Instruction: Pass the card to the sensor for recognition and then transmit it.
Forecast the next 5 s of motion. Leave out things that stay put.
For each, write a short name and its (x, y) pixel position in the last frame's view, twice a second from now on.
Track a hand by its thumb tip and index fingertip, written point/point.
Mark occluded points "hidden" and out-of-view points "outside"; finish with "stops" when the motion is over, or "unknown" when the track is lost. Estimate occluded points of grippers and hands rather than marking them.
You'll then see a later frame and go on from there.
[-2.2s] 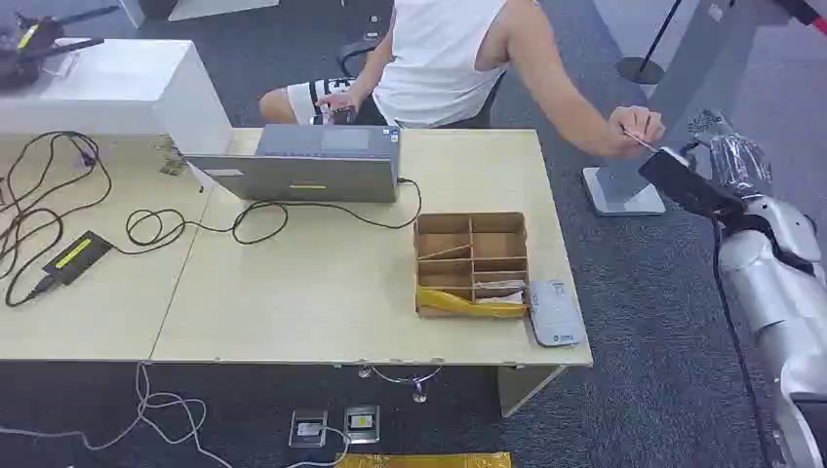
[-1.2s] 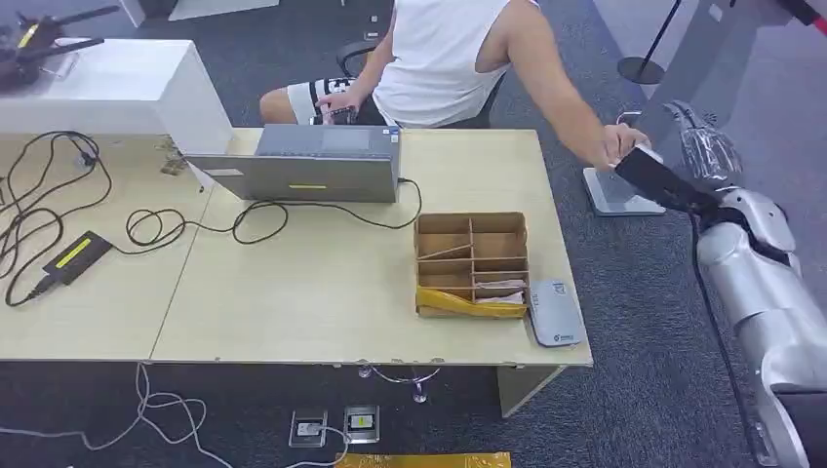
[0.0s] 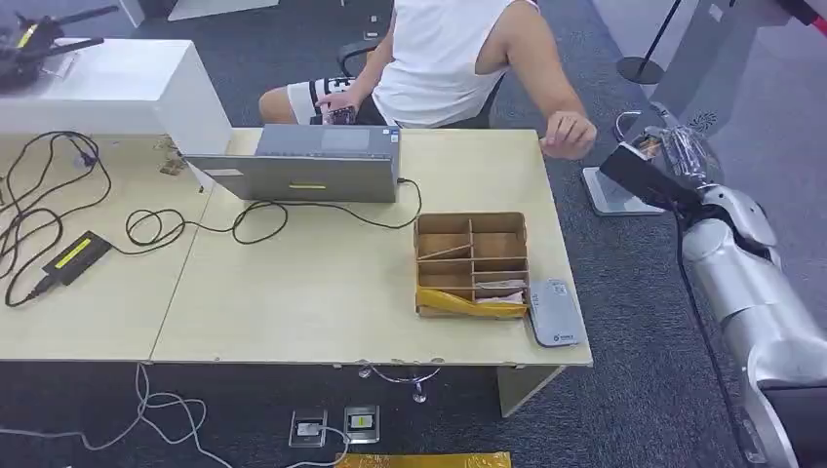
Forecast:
printed picture card: (647, 149) (640, 180) (620, 262) (601, 284) (603, 292) (599, 306) (593, 307) (587, 305) (584, 303) (610, 265) (627, 212)
black smartphone: (335, 118) (333, 118) (332, 118) (341, 79) (365, 74) (374, 77) (374, 80) (373, 84) (373, 100) (367, 115) (361, 119)
robot hand: (638, 140)/(650, 128) (645, 175)/(659, 160) (619, 257)/(634, 242) (596, 278)/(607, 266) (593, 285)/(605, 273) (590, 300)/(601, 289) (584, 302)/(594, 290) (578, 300)/(588, 288) (575, 299)/(585, 288) (599, 261)/(609, 250) (615, 208)/(624, 190)
human hand on the left: (324, 109)/(315, 103) (323, 109)/(314, 103) (323, 109)/(314, 103) (333, 67)/(328, 59) (352, 64)/(350, 73) (360, 66)/(357, 81) (360, 70)/(357, 85) (359, 74)/(356, 89) (359, 91)/(356, 104) (352, 109)/(347, 115) (344, 115)/(339, 114)
human hand on the right: (545, 146)/(549, 142) (505, 220)/(521, 238) (441, 140)/(443, 153) (421, 142)/(425, 156) (420, 144)/(424, 158) (421, 138)/(424, 153) (421, 142)/(424, 155) (420, 148)/(424, 160) (420, 151)/(424, 162) (421, 149)/(425, 162) (488, 144)/(488, 158)

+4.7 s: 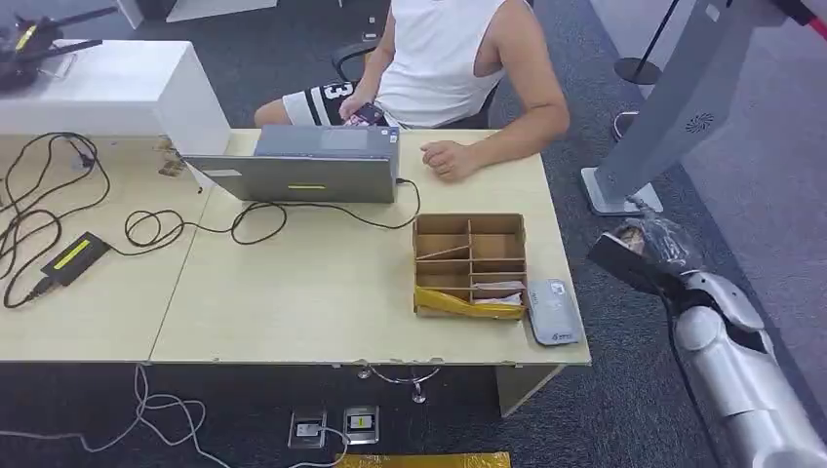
printed picture card: (627, 240) (627, 192) (610, 155) (529, 162) (478, 172) (475, 185) stops
black smartphone: (363, 119) (360, 120) (358, 120) (358, 120) (358, 121) (357, 121) (351, 119) (345, 116) (351, 98) (357, 85) (358, 88)
robot hand: (615, 237)/(625, 225) (615, 188)/(623, 167) (615, 147)/(619, 116) (615, 134)/(614, 96) (592, 148)/(593, 95) (534, 202)/(548, 121) (522, 254)/(521, 172) (522, 304)/(499, 229) (517, 307)/(504, 230) (513, 308)/(509, 232) (513, 305)/(512, 240)
human hand on the left: (346, 114)/(341, 115) (343, 115)/(338, 114) (340, 116)/(335, 112) (340, 117)/(334, 112) (340, 118)/(333, 112) (339, 118)/(331, 112) (339, 112)/(331, 107) (339, 105)/(332, 100) (343, 88)/(337, 82) (347, 76)/(341, 68) (349, 79)/(342, 71)
human hand on the right: (423, 147)/(425, 162) (532, 142)/(530, 155) (605, 141)/(601, 152) (535, 155)/(535, 164) (489, 169)/(492, 178) (482, 186)/(486, 197) (482, 189)/(486, 201) (485, 190)/(487, 202) (492, 194)/(495, 204) (499, 197)/(501, 206) (499, 197)/(501, 207)

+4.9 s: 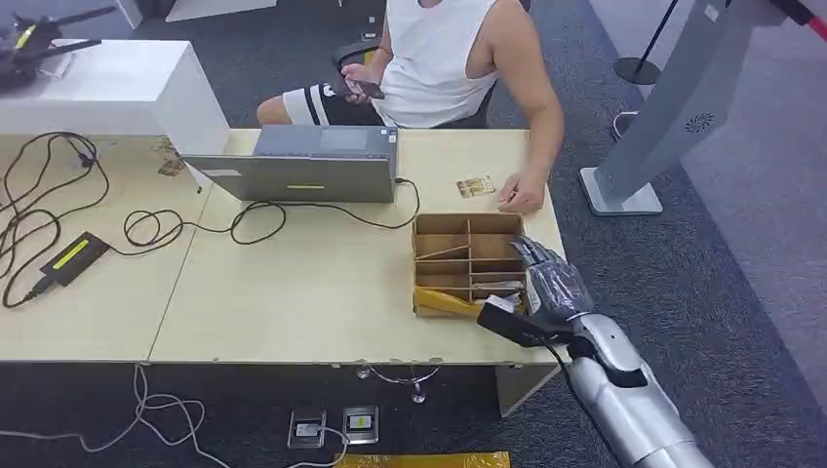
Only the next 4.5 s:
pale card: (500, 286) (500, 286) (500, 286) (500, 286) (505, 278) (519, 259) (532, 239) (552, 179) (573, 134) (578, 130)
robot hand: (513, 306)/(512, 242) (513, 301)/(513, 233) (512, 297)/(511, 227) (509, 297)/(505, 230) (510, 289)/(503, 232) (514, 264)/(514, 221) (518, 240)/(525, 210) (550, 173)/(565, 150) (570, 128)/(587, 106) (576, 124)/(590, 100)
human hand on the right: (499, 197)/(501, 207) (499, 197)/(501, 207) (499, 198)/(501, 207) (499, 198)/(501, 207) (499, 198)/(503, 207) (499, 198)/(506, 208) (500, 198)/(509, 209) (511, 172)/(509, 190) (536, 144)/(533, 174) (543, 143)/(539, 170)

